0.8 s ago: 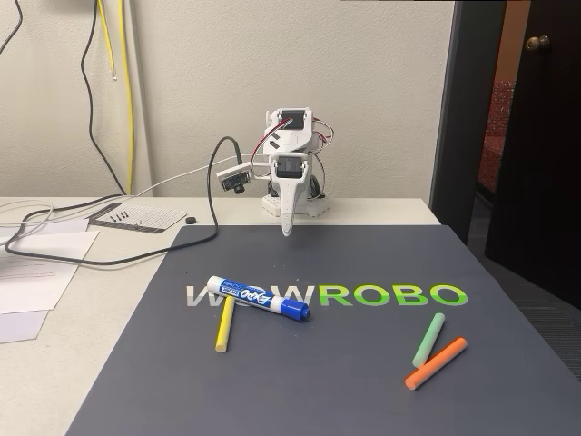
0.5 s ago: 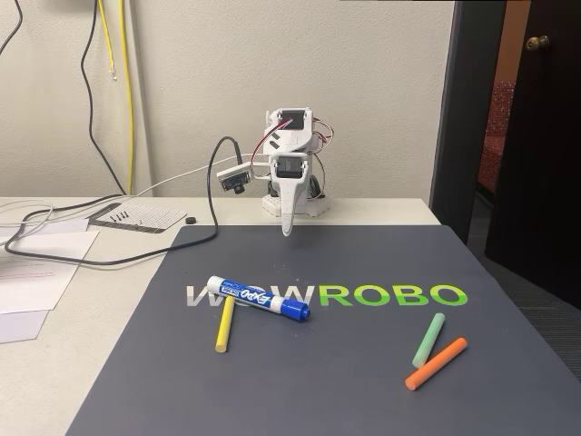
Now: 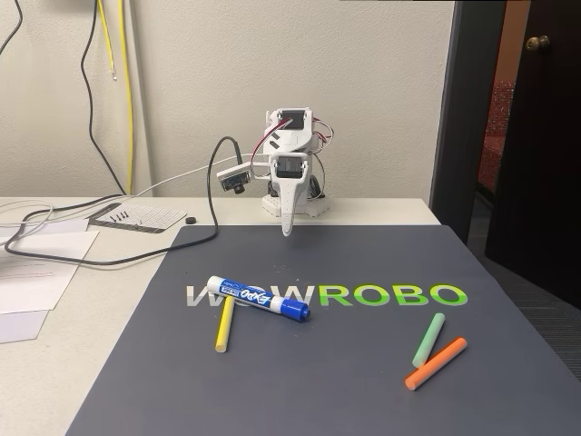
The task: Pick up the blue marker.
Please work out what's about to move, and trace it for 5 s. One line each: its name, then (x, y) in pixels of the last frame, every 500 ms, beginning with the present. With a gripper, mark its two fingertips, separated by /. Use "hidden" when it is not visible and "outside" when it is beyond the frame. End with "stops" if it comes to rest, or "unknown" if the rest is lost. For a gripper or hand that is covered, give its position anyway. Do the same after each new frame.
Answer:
blue Expo marker: (259, 298) (259, 298) (259, 298) (259, 298) (259, 298) (259, 298) (259, 298) (259, 298) (259, 298) (265, 292) (271, 286)
gripper: (286, 237)/(286, 237) (286, 237)/(286, 237) (286, 237)/(286, 237) (285, 237)/(285, 237) (285, 214)/(285, 214) (280, 231)/(280, 231) (265, 264)/(264, 265) (263, 280)/(252, 289) (266, 292)/(253, 307) (271, 290)/(259, 307) (272, 289)/(268, 294)

